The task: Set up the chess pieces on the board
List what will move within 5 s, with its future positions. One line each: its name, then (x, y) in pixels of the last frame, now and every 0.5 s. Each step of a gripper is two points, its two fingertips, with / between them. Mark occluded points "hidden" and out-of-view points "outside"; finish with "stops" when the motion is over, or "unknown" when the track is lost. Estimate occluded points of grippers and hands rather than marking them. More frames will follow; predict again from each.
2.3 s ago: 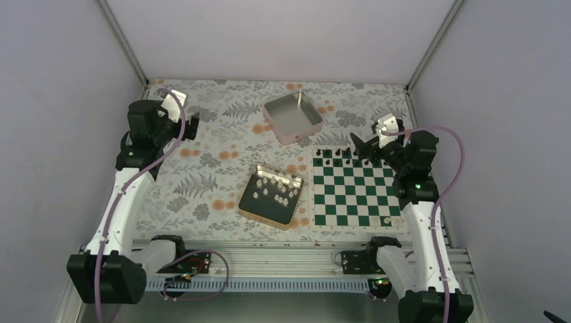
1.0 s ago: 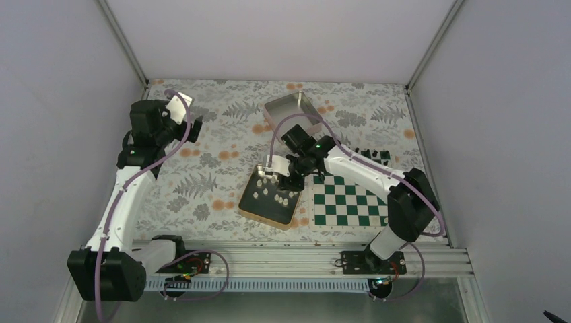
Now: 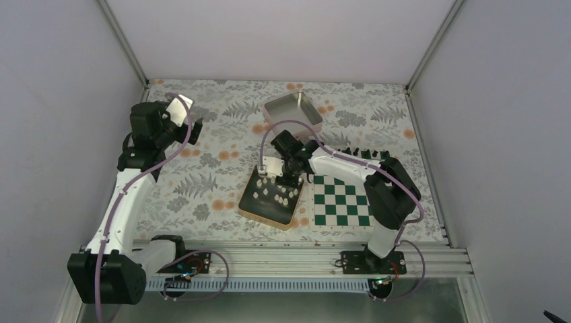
robot's right gripper: (278, 184)/(280, 176) (279, 186)/(280, 179) (279, 184)/(279, 181) (302, 164)/(303, 161) (342, 200)/(343, 197) (357, 207)/(358, 205) (359, 217)/(360, 215) (356, 215)/(356, 212) (354, 218)/(354, 215) stops

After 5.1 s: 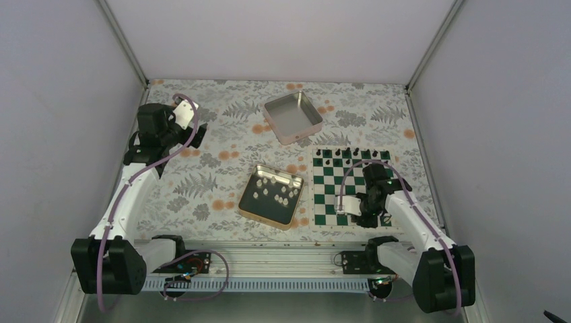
robot's right gripper: (353, 220)/(353, 218) (353, 218)/(353, 216) (353, 218)/(353, 215) (354, 222)/(355, 213) (344, 196)/(345, 186) (298, 188)/(297, 179) (291, 186)/(290, 178) (290, 186)/(290, 178) (291, 181)/(291, 178) (334, 179)/(334, 177) (362, 204)/(363, 202)

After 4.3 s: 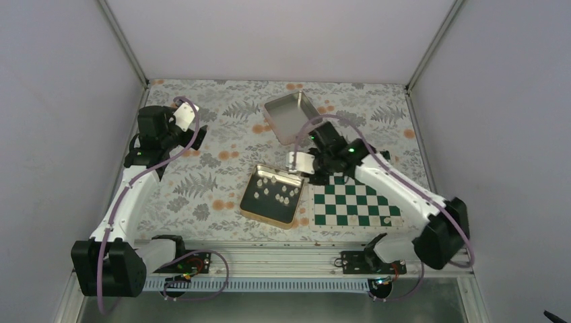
robot's right gripper: (303, 174)/(303, 171) (357, 203)/(358, 201) (366, 206)/(367, 204) (369, 211)/(370, 209) (364, 217)/(364, 214) (364, 219)/(364, 217) (364, 219)/(365, 217) (364, 219)/(365, 211) (363, 186)/(365, 175) (302, 175)/(300, 163) (274, 183)/(271, 172)

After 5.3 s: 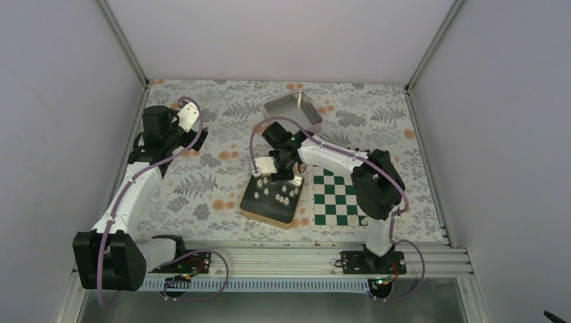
robot's right gripper: (273, 182)/(270, 171) (273, 180)/(272, 177) (274, 172)/(274, 170) (321, 182)/(321, 180) (335, 207)/(335, 206) (334, 213)/(333, 211) (336, 214)/(336, 213) (342, 217)/(342, 216) (341, 218)/(341, 216) (341, 220)/(341, 214) (338, 207)/(338, 198)

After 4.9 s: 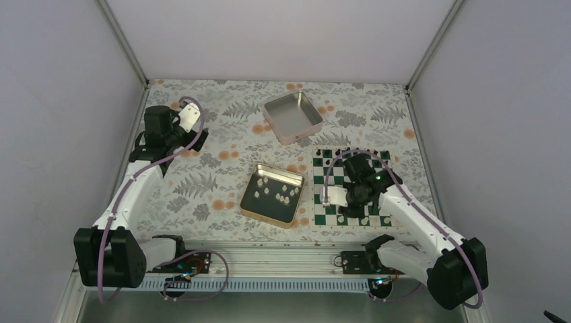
robot's right gripper: (340, 212)/(340, 203) (293, 181)/(292, 173) (265, 182)/(264, 175) (256, 180)/(255, 172) (260, 184)/(258, 177) (260, 185)/(259, 180) (260, 181)/(260, 180) (299, 174)/(299, 173) (328, 215)/(328, 214) stops

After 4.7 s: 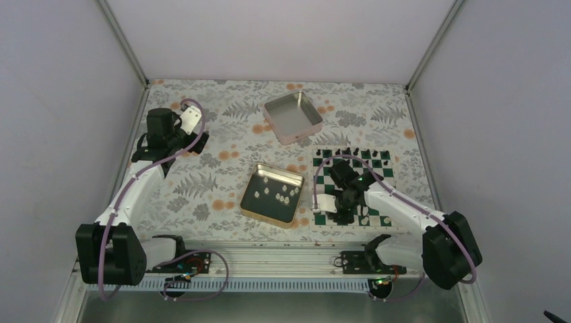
white chess piece: (286, 201) (286, 201) (286, 201) (286, 201) (286, 201) (286, 201) (286, 201) hidden hidden hidden (320, 219)
robot's right gripper: (330, 217)/(330, 216) (330, 220)/(330, 215) (321, 194)/(321, 185) (288, 194)/(287, 188) (287, 200)/(286, 195) (287, 200)/(286, 195) (287, 198)/(286, 196) (306, 199)/(306, 197) (323, 224)/(323, 221) (320, 221)/(320, 219) (321, 218)/(321, 216)

